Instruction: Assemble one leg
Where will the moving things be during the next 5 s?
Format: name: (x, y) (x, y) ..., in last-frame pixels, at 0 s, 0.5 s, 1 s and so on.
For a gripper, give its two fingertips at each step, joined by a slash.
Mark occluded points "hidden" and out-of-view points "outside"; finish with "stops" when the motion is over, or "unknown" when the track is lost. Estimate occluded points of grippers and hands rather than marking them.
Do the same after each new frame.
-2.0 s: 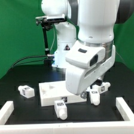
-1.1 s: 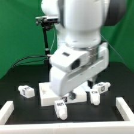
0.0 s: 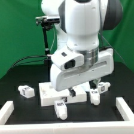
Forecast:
white table leg with tags: (95, 97) (95, 97) (95, 97) (95, 97) (97, 96) (107, 90) (112, 90) (114, 91) (115, 92) stops
gripper: (74, 96)/(91, 89) (80, 97)/(98, 92) (86, 98)/(103, 94) (89, 102)/(103, 98) (92, 101)/(100, 99) (105, 94)/(113, 92) (111, 94)/(118, 93) (115, 96)/(122, 95) (112, 97)/(125, 94) (85, 85)/(102, 79) (80, 85)/(97, 79)

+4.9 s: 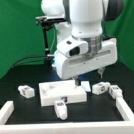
white square tabletop: (62, 93) (62, 93) (62, 93) (62, 93) (62, 93) (62, 91) (62, 88) (68, 88) (78, 91) (88, 94) (92, 98)
gripper: (80, 85)/(97, 79) (57, 88)/(74, 81) (40, 91)/(58, 85) (27, 93)/(45, 88) (26, 98)/(44, 94) (31, 99)/(45, 95) (38, 97)/(39, 96) (43, 86)/(45, 86) (56, 95)/(58, 95) (61, 95)/(63, 95) (66, 104)/(68, 104)

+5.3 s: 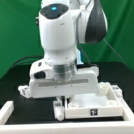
white square tabletop: (93, 102) (94, 104) (98, 109) (97, 111) stops
white table leg with tags: (59, 110) (60, 111) (61, 115) (59, 114) (58, 114) (58, 114) stops
gripper: (65, 105)/(67, 105) (66, 106)/(68, 106) (68, 111)/(70, 111) (67, 111)/(69, 111) (55, 103)/(75, 102) (56, 96)/(77, 96) (69, 91)/(88, 92) (71, 88)/(90, 90) (78, 83)/(96, 86) (75, 83)/(93, 85) (84, 83)/(99, 87)

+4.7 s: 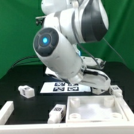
white table leg with tags: (101, 88) (101, 88) (101, 88) (101, 88) (99, 87) (98, 83) (100, 80) (90, 70) (99, 74) (95, 74) (100, 75)
gripper: (78, 84)/(95, 87) (83, 84)/(99, 88) (86, 86)/(102, 90) (88, 86)/(101, 90) (91, 87)/(98, 89) (87, 80)/(95, 81) (90, 77)/(100, 78) (79, 66)/(90, 65) (87, 67)/(99, 66) (82, 65)/(94, 65) (86, 67)/(98, 67)

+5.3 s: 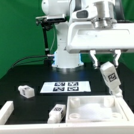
white table leg with tags: (111, 78) (104, 83) (98, 89) (99, 90) (102, 93) (104, 90) (106, 91) (109, 98) (108, 94) (112, 95) (117, 98)
gripper: (99, 67)/(111, 66) (92, 70)/(104, 70) (86, 77)/(98, 78) (88, 77)/(99, 78) (96, 81)/(106, 83) (95, 81)/(105, 83) (101, 82)/(111, 84) (102, 88)/(111, 90) (101, 80)/(110, 83) (106, 81)/(116, 83) (110, 87)/(120, 89)

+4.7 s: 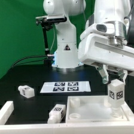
white table leg with tags: (116, 96) (117, 99) (117, 101) (118, 103) (118, 103) (119, 103) stops
gripper: (110, 83)/(119, 85) (110, 89)/(119, 91) (111, 92)/(120, 94) (112, 91)/(121, 94) (107, 92)/(124, 96) (107, 87)/(127, 87) (105, 88)/(127, 86) (101, 87)/(123, 86) (102, 92)/(125, 91) (105, 90)/(128, 90) (110, 95)/(133, 95)

